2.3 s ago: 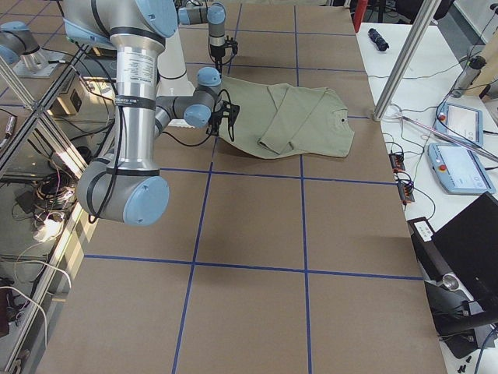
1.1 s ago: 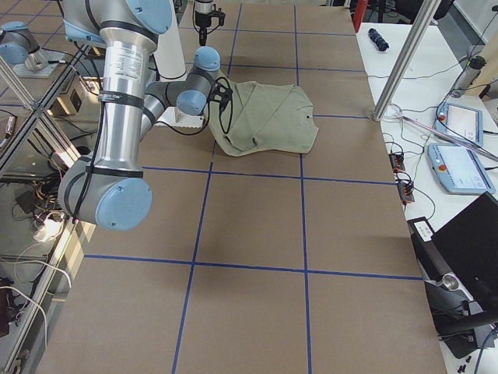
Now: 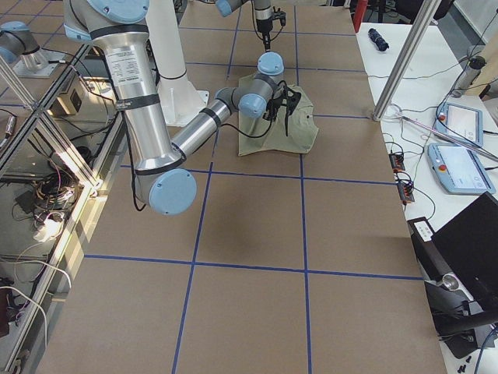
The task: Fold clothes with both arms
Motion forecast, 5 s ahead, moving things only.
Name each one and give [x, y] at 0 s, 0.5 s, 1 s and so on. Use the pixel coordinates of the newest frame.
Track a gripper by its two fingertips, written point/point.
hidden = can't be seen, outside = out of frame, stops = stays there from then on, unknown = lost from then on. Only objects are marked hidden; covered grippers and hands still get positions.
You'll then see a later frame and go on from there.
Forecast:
robot's left gripper: [268, 55]/[268, 55] [281, 65]/[281, 65] [289, 72]/[289, 72] [292, 75]/[292, 75] [294, 76]/[294, 76] [296, 75]/[296, 75] [297, 74]/[297, 74] [297, 74]/[297, 74] [297, 73]/[298, 76] [296, 68]/[299, 76] [296, 68]/[299, 76]
robot's right gripper: [274, 118]/[274, 118] [294, 127]/[294, 127] [305, 133]/[304, 133] [308, 136]/[307, 136] [308, 135]/[308, 135] [310, 136]/[310, 137] [311, 135]/[311, 136] [311, 134]/[311, 134] [313, 132]/[309, 138] [304, 129]/[296, 144] [266, 136]/[259, 151]

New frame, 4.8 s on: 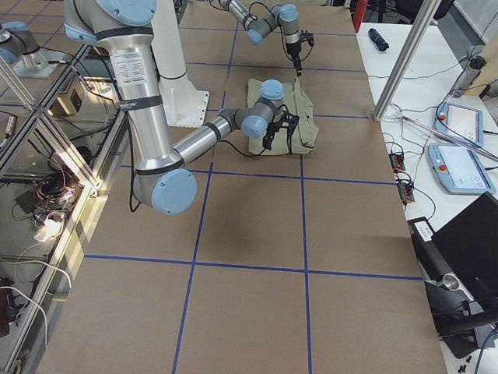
olive green shirt: [281, 117] [281, 117] [281, 117] [281, 117] [281, 117] [276, 119] [261, 125] [247, 131] [241, 133] stops
robot's left gripper: [296, 68]/[299, 76] [296, 68]/[299, 76] [296, 68]/[299, 76] [296, 67]/[299, 75] [296, 67]/[299, 75] [296, 67]/[299, 76] [296, 67]/[299, 75] [295, 67]/[298, 75] [295, 67]/[298, 75] [292, 68]/[295, 76] [281, 67]/[282, 75]
robot's right gripper: [278, 132]/[270, 148] [259, 141]/[252, 155] [257, 144]/[251, 157] [256, 146]/[251, 156] [254, 150]/[253, 151] [252, 147]/[252, 147] [225, 146]/[225, 146] [192, 146]/[192, 146] [184, 148]/[182, 151] [208, 132]/[199, 146] [234, 120]/[225, 136]

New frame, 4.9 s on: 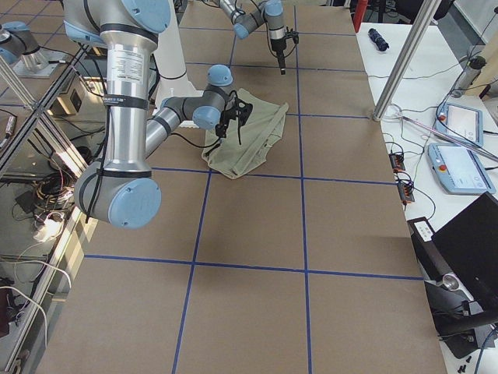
olive green shirt: [243, 132] [243, 132] [243, 132] [243, 132] [243, 132] [243, 132] [243, 132] [243, 132] [246, 131] [249, 130] [258, 127]
robot's left gripper: [281, 67]/[283, 75] [279, 67]/[281, 74] [276, 64]/[278, 71] [249, 75]/[252, 81] [238, 88]/[241, 94] [242, 89]/[244, 94] [242, 90]/[244, 94] [241, 88]/[243, 94] [241, 92]/[242, 94] [250, 89]/[251, 89] [286, 86]/[287, 87]
robot's right gripper: [233, 121]/[224, 137] [237, 118]/[228, 135] [241, 111]/[233, 128] [254, 102]/[245, 120] [259, 100]/[250, 118] stops

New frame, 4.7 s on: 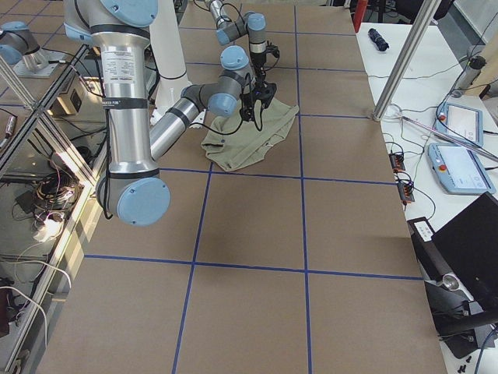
olive green shirt: [250, 129] [263, 126] [276, 123] [288, 119] stops
robot's left gripper: [262, 85]/[262, 86] [299, 88]/[299, 89] [324, 91]/[325, 92] [332, 91]/[333, 92] [333, 78]/[337, 83] [307, 91]/[312, 94] [282, 103]/[287, 108] [263, 113]/[269, 119] [256, 110]/[261, 118] [244, 101]/[248, 110] [247, 94]/[249, 103]
robot's right gripper: [261, 101]/[252, 120] [263, 101]/[254, 120] [264, 103]/[254, 121] [265, 105]/[255, 124] [265, 107]/[255, 125] [265, 107]/[255, 125] [268, 106]/[258, 124] [269, 106]/[259, 125] stops

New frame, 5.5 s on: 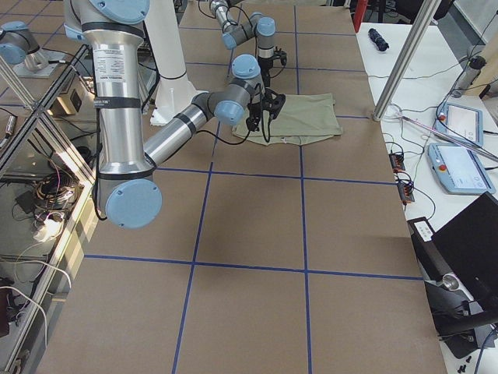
robot's left gripper: [264, 82]/[266, 92] [270, 69]/[270, 78] [270, 68]/[270, 77] [271, 69]/[270, 77] [270, 69]/[270, 77] [269, 70]/[269, 78] [269, 70]/[269, 78] [270, 70]/[270, 78] [271, 71]/[271, 79] stops
robot's right gripper: [267, 112]/[257, 130] [253, 117]/[245, 133] [250, 117]/[247, 129] [242, 122]/[242, 133] [242, 127]/[242, 138] [243, 136]/[243, 147] [242, 147]/[242, 158] [251, 131]/[252, 142] [246, 125]/[248, 136] [246, 131]/[248, 141] [247, 134]/[249, 145]

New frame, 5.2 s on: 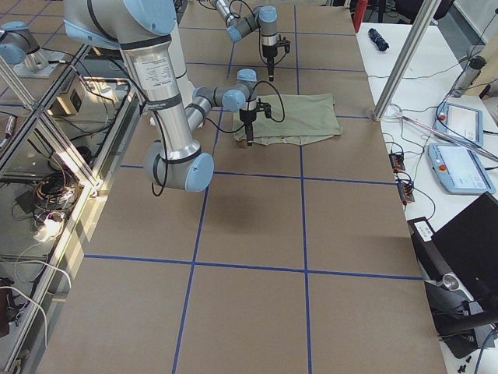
robot's right gripper: [247, 135]/[249, 146] [249, 139]/[250, 149] [251, 146]/[252, 157] [254, 149]/[256, 160] [264, 147]/[267, 158] [277, 128]/[281, 139] [275, 128]/[279, 139] [273, 135]/[276, 146] [272, 140]/[276, 150] [274, 141]/[278, 152] [277, 145]/[282, 156]

